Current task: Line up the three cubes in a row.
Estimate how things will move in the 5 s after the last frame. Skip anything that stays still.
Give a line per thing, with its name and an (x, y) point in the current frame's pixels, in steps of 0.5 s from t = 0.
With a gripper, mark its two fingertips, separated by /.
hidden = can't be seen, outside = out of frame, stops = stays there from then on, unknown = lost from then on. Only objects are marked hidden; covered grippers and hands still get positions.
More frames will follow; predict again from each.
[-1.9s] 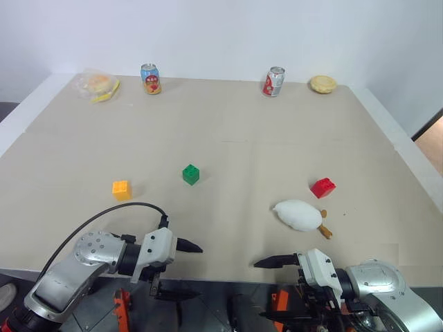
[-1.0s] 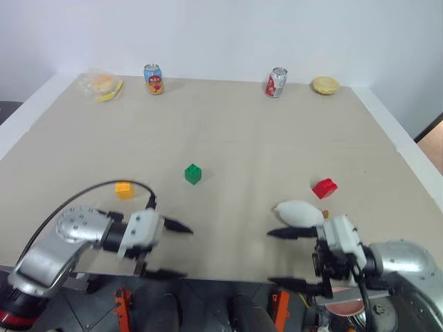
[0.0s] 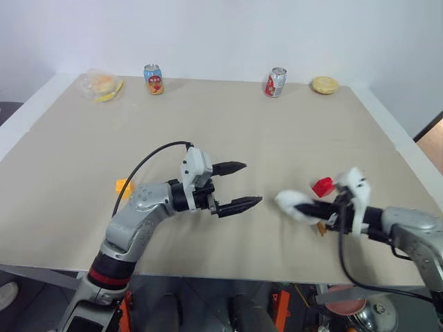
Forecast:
white plush duck: (302, 209) (379, 198) (408, 191) (402, 186) (399, 185) stops
red cube: (324, 187) (324, 187) (324, 187) (324, 187) (324, 186) (309, 184) (278, 210) (265, 220) stops
green cube: hidden (192, 174) (192, 174) (192, 174) (192, 174) (192, 174) (192, 174) (192, 174) (192, 174) (195, 179) (203, 190)
left gripper: (247, 165)/(262, 198) (280, 150)/(299, 183) (288, 147)/(308, 179) (275, 150)/(295, 181) (270, 150)/(291, 180) (255, 158)/(272, 189) (226, 185)/(234, 220) (204, 177)/(217, 206) (187, 162)/(208, 180) (193, 170)/(211, 183) (207, 182)/(218, 196)
right gripper: (299, 199)/(293, 206) (374, 183)/(369, 189) (384, 174)/(374, 181) (342, 168)/(319, 175) (329, 173)/(308, 179) (308, 175)/(294, 186) (268, 202)/(266, 218) (250, 198)/(253, 226) (242, 169)/(240, 201) (241, 159)/(235, 189) (248, 166)/(242, 199)

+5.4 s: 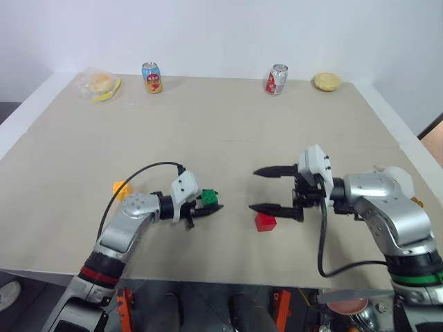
green cube: (209, 199) (220, 221) (225, 223) stops
yellow cube: (123, 190) (123, 190) (123, 190) (123, 190) (123, 190) (132, 188) (148, 186) (163, 184) (174, 215) (177, 223) (178, 223)
left gripper: (218, 192)/(224, 205) (231, 216)/(233, 231) (236, 214)/(239, 237) (191, 194)/(204, 214) (117, 165)/(146, 170) (121, 171)/(147, 172) (147, 172)/(165, 176) (173, 173)/(183, 180) (191, 209)/(192, 223) (196, 218)/(195, 235) (201, 183)/(204, 211)
right gripper: (253, 172)/(248, 206) (261, 193)/(258, 228) (262, 192)/(259, 227) (250, 178)/(246, 213) (230, 155)/(226, 190) (226, 152)/(223, 187) (232, 152)/(229, 187) (237, 151)/(235, 187) (251, 168)/(245, 203) (256, 173)/(249, 209) (266, 168)/(257, 200)

